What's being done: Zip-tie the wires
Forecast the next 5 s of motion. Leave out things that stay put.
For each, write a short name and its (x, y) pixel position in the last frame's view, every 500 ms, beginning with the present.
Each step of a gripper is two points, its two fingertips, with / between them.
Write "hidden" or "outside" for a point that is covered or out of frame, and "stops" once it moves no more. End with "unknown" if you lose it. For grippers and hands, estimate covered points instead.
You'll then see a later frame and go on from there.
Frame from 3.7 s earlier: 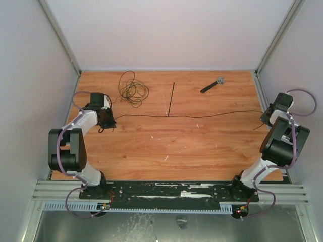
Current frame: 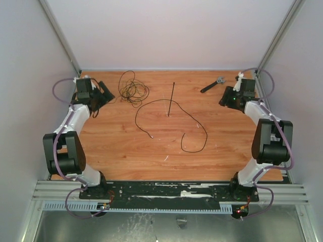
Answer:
dark brown wire: (133, 87) (133, 87) (133, 87) (132, 82) (109, 62) (92, 48) (86, 42) (81, 40) (81, 40) (82, 40) (84, 43)
tangled bundle of thin wires: (133, 91) (133, 91) (133, 91) (134, 87) (124, 83) (117, 82) (116, 83) (115, 87) (114, 89) (113, 90) (113, 91)
left gripper: (114, 97)/(101, 82) (123, 77)/(113, 61) (129, 78)/(123, 63) (126, 67)/(123, 61) outside outside outside outside outside outside outside
right gripper: (220, 104)/(227, 87) (208, 103)/(216, 86) (207, 104)/(215, 87) (206, 104)/(214, 87) (197, 98)/(206, 81) (190, 92)/(201, 76) (173, 83)/(186, 70) (140, 83)/(153, 71) (120, 90)/(131, 79) (116, 88)/(125, 79) (114, 87)/(120, 79)

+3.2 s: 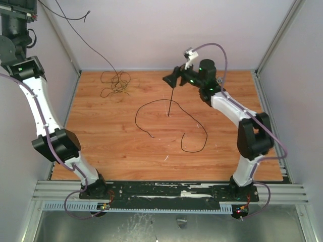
dark brown wire: (83, 39) (80, 40) (81, 39) (82, 40) (87, 44) (95, 50) (100, 65) (109, 81) (124, 83) (144, 69) (160, 96)
tangled bundle of thin wires: (116, 84) (115, 89) (114, 89) (113, 91) (113, 91) (118, 90) (135, 84) (138, 93) stops
left gripper: outside outside outside outside outside (56, 8)/(54, 6) (67, 36)/(65, 35) (83, 60)/(82, 58) (97, 68)/(95, 66) (108, 75)/(107, 73) (126, 93)/(125, 91)
right gripper: (163, 79)/(176, 67) (126, 86)/(139, 74) (116, 92)/(126, 82) (116, 86)/(124, 78) (115, 86)/(119, 80) (119, 77)/(120, 75) (134, 55)/(135, 53) (143, 80)/(143, 78) (164, 80)/(163, 77) (202, 67)/(201, 64) (216, 98)/(215, 95)

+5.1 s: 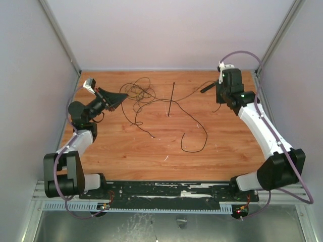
dark brown wire: (163, 100) (167, 111) (169, 110) (168, 110) (170, 112) (178, 112) (177, 112) (177, 112) (177, 112) (178, 109) (181, 103)
left gripper: (128, 96)/(127, 94) (138, 105)/(137, 104) (137, 107)/(136, 105) (133, 108)/(133, 107) (129, 107)/(123, 103) (130, 106)/(112, 95) (145, 110)/(133, 95) (148, 127)/(145, 110) (147, 132)/(147, 127) (130, 121)/(131, 118) (103, 109)/(104, 107)
right gripper: (218, 102)/(217, 100) (218, 113)/(217, 111) (217, 112)/(216, 110) (218, 115)/(217, 112) (221, 118)/(219, 115) (225, 118)/(224, 115) (225, 118)/(224, 115) (225, 118)/(224, 115) (225, 118)/(224, 115) (231, 115)/(230, 113) (249, 110)/(248, 108)

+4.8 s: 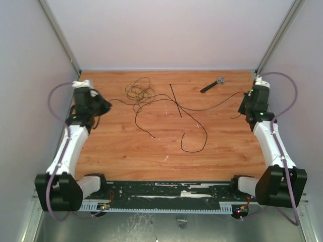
dark brown wire: (179, 105) (184, 101) (186, 100) (180, 104) (178, 101) (175, 90) (174, 99) (172, 99) (178, 105) (180, 108) (177, 109)
left gripper: (111, 107)/(111, 104) (92, 113)/(93, 111) (87, 112)/(88, 110) (91, 111)/(92, 109) (99, 100)/(100, 98) (115, 110)/(116, 108) (121, 121)/(122, 119) (118, 115)/(118, 113) (117, 104)/(118, 102) (119, 115)/(119, 113) (115, 119)/(116, 117)
right gripper: (239, 112)/(238, 110) (263, 106)/(262, 104) (267, 108)/(267, 106) (255, 109)/(254, 107) (239, 103)/(238, 101) (224, 111)/(223, 109) (216, 121)/(215, 119) (219, 120)/(218, 118) (229, 118)/(228, 116) (233, 121)/(232, 119) (227, 118)/(230, 111)

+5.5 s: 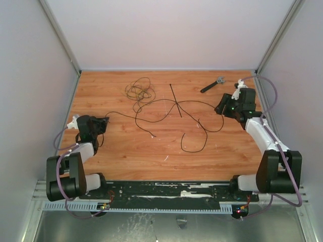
left gripper: (108, 119)/(109, 117) (108, 117)/(108, 115) (103, 110)/(83, 107) (118, 108)/(98, 101) (133, 106)/(115, 95) (135, 105)/(117, 93) (136, 106)/(117, 94) (137, 101)/(119, 89) (138, 92)/(121, 80) (140, 82)/(124, 73) (144, 76)/(129, 67)
right gripper: (215, 111)/(224, 94) (190, 114)/(196, 96) (175, 113)/(181, 93) (172, 105)/(177, 86) (168, 98)/(173, 79) (157, 95)/(160, 78) (149, 96)/(151, 81) (144, 89)/(146, 79) (140, 75)/(141, 72) (136, 59)/(136, 58) (138, 52)/(139, 51)

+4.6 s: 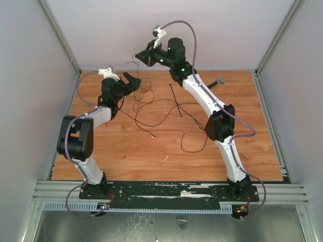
tangled bundle of thin wires: (140, 89) (139, 89) (134, 83) (133, 80) (152, 90) (171, 101) stops
left gripper: (141, 81)/(125, 73) (144, 75)/(130, 66) (129, 61)/(116, 53) (115, 54)/(102, 46) (116, 56)/(100, 48) (143, 72)/(129, 60) (172, 95)/(168, 77) (170, 102)/(172, 88) (170, 101)/(171, 91) (170, 100)/(171, 95) (170, 100)/(171, 97)
right gripper: (135, 57)/(136, 55) (138, 52)/(139, 50) (168, 53)/(168, 51) (209, 61)/(210, 59) (227, 66)/(228, 64) (220, 69)/(221, 67) stops

